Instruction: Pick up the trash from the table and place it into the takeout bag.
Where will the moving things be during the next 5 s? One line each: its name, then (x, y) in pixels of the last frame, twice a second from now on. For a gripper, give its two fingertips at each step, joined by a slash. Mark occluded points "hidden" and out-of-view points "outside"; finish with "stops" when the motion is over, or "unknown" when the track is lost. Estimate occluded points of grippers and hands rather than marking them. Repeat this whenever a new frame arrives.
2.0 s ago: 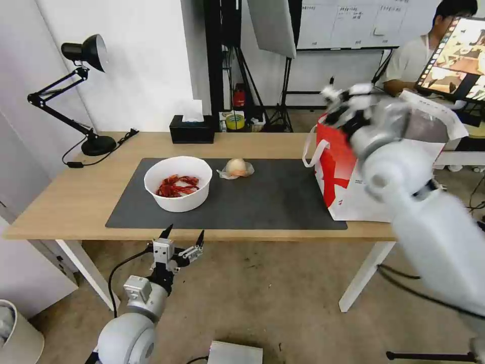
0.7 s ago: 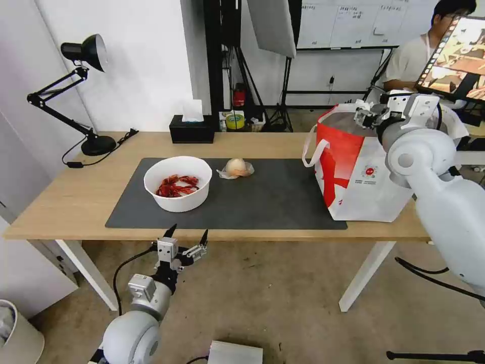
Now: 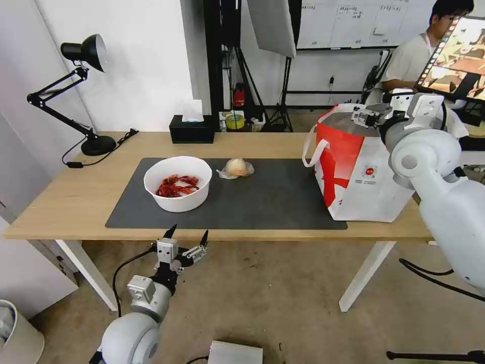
robot's left gripper: (175, 226)/(208, 232) (174, 224)/(206, 230) (169, 221)/(202, 226) (164, 222)/(197, 227) (163, 225)/(197, 229) (169, 226)/(202, 231) (167, 225)/(200, 230) (169, 225)/(201, 230) (168, 227)/(201, 231) (169, 228)/(202, 233) (169, 231)/(202, 235)
robot's right gripper: (394, 111)/(356, 108) (358, 93)/(323, 93) (315, 153)/(286, 163) (312, 203)/(285, 213) (313, 221)/(286, 230) (312, 206)/(285, 213) (282, 172)/(258, 176) (261, 155)/(238, 158) (251, 156)/(229, 159) (248, 161)/(226, 165) (243, 165)/(227, 169)

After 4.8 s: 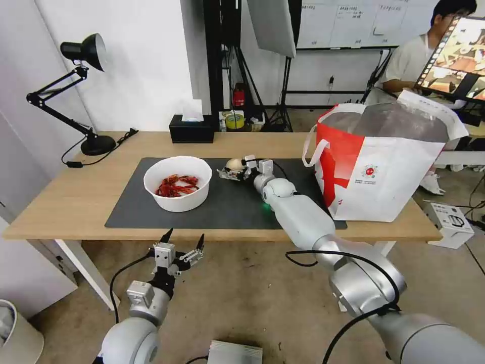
bun in clear plastic wrapper: (235, 168) (234, 166) (256, 160) (294, 131) (323, 126) (349, 128) (370, 129) hidden hidden hidden hidden
robot's left gripper: (171, 230)/(204, 235) (170, 230)/(202, 235) (166, 228)/(199, 232) (168, 229)/(201, 233) (169, 230)/(202, 234) (171, 230)/(204, 235) (172, 230)/(205, 235) (172, 229)/(205, 234) (167, 228)/(200, 232) (159, 230)/(193, 233) (158, 232)/(191, 235)
robot's right gripper: (246, 164)/(226, 168) (239, 166)/(230, 168) (257, 160)/(255, 161) (293, 131)/(291, 131) (373, 97)/(370, 97) (392, 119)/(383, 119) (403, 119)/(373, 120) (396, 105)/(358, 105) (346, 124)/(313, 128) (309, 192)/(280, 202) (309, 218)/(280, 228)

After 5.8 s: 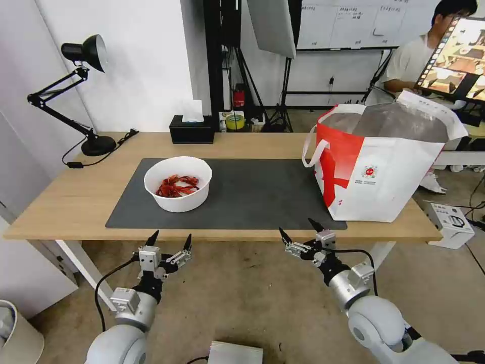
robot's left gripper: (157, 232)/(191, 235) (157, 232)/(191, 235) (157, 232)/(190, 235) (158, 232)/(192, 235) (158, 232)/(191, 235) (132, 203)/(167, 207) (112, 163)/(144, 164) (126, 180)/(153, 174) (129, 186)/(155, 178) (134, 188)/(160, 181) (141, 188)/(159, 183)
robot's right gripper: (309, 220)/(280, 230) (307, 221)/(278, 231) (302, 205)/(274, 214) (306, 199)/(277, 207) (308, 207)/(278, 214) stops

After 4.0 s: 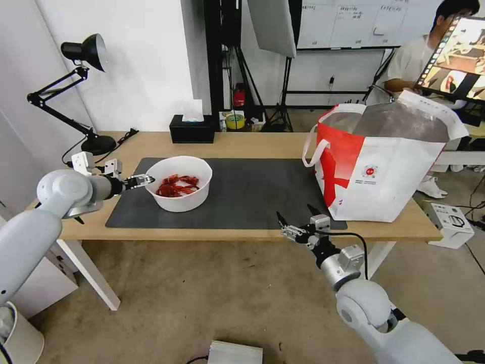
white bowl of crayfish shells: (178, 184) (177, 181) (176, 178) (175, 175) (185, 155) (195, 134) (232, 108) (277, 79) (307, 78) (333, 85) (355, 89)
robot's left gripper: (129, 186)/(155, 178) (134, 188)/(160, 181) (141, 188)/(159, 183) (153, 187)/(156, 186) (152, 172)/(152, 172) (167, 134)/(167, 134) (194, 120)/(194, 120) (243, 78)/(243, 78) (279, 62)/(279, 62) (316, 67)/(316, 67) (312, 95)/(312, 95)

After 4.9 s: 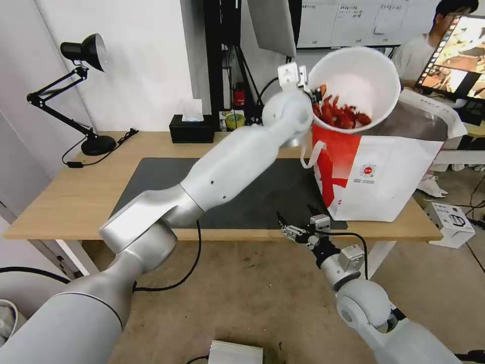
white bowl of crayfish shells: (354, 89) (360, 86) (366, 82) (371, 78) (382, 97) (392, 116) hidden hidden hidden hidden hidden
robot's left gripper: (311, 89)/(311, 89) (317, 92)/(318, 92) (323, 81)/(323, 81) (326, 73)/(326, 73) (331, 84)/(331, 84) (350, 102)/(350, 102) (349, 108)/(361, 112) (334, 102)/(369, 110) (264, 104)/(297, 111) (194, 136)/(226, 144) (151, 172)/(184, 177)

